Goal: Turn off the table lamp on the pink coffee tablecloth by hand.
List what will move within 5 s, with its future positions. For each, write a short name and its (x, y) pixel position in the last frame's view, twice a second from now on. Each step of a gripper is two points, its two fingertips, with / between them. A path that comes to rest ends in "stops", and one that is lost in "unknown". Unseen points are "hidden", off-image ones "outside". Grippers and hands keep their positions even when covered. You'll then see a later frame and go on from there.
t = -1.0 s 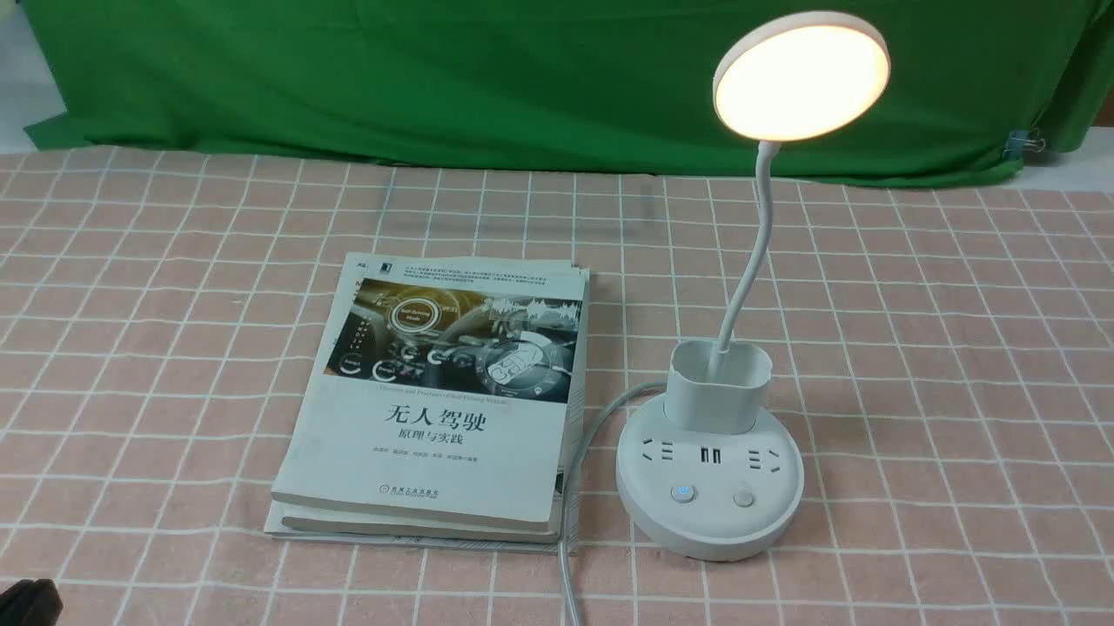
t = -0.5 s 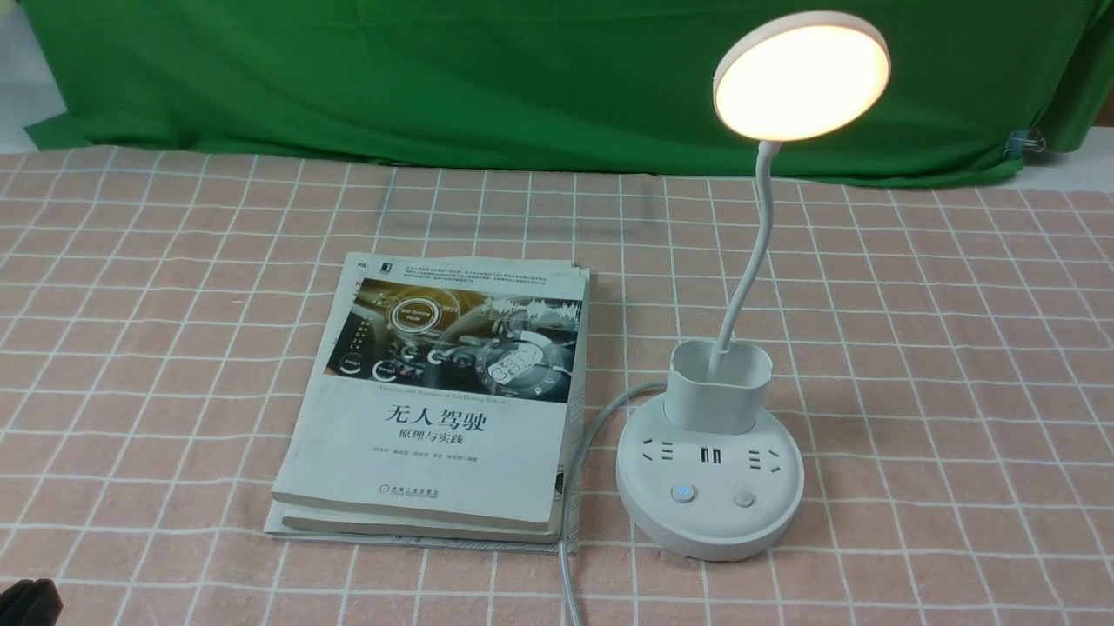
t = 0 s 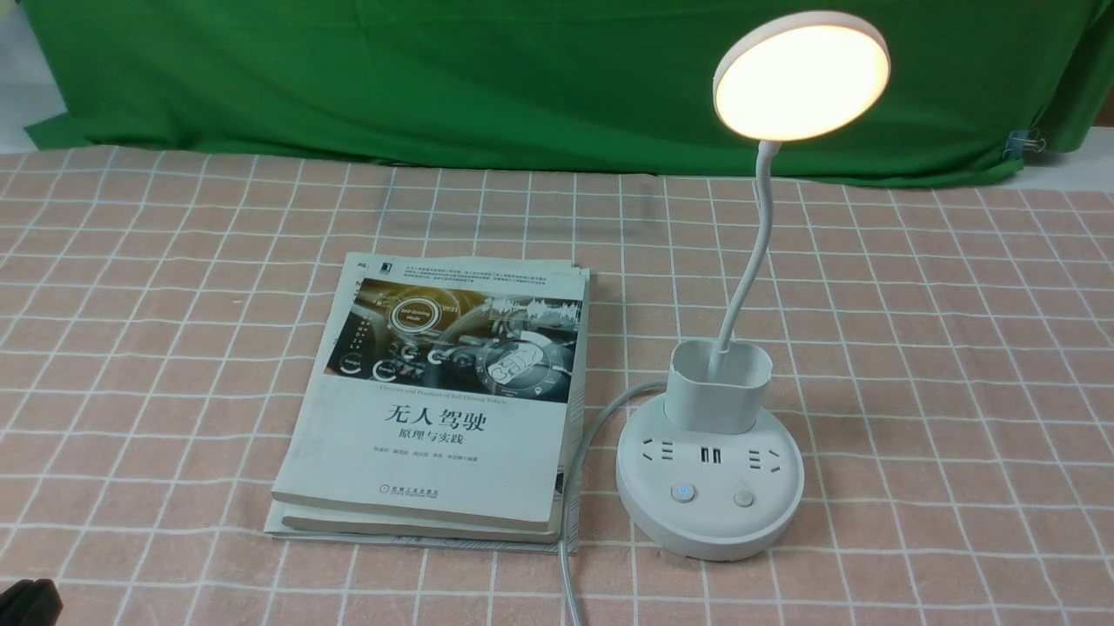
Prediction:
robot's right gripper: outside outside outside (1106, 544)/outside (779, 464)/(785, 462) (715, 435)/(721, 433) (718, 451)/(723, 450) (717, 430)/(722, 428) (715, 452)/(720, 450) (722, 419)/(727, 417) (717, 450)/(722, 448)

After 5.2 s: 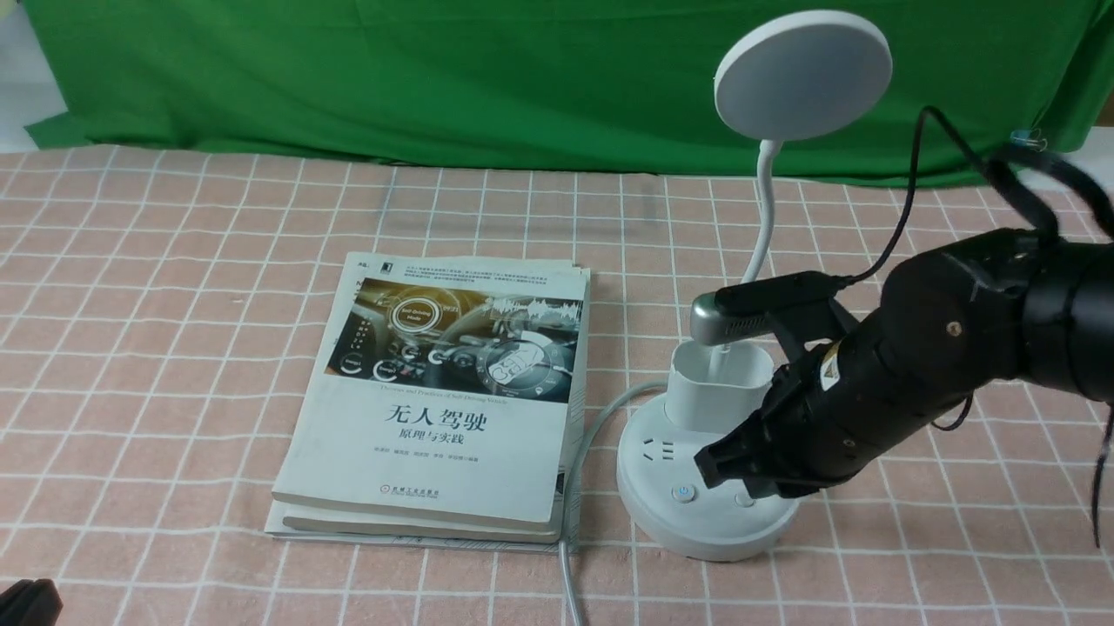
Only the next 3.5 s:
robot's right gripper: (729, 442)/(734, 441) (848, 485)/(854, 482) (877, 429)/(884, 426) outside outside stops

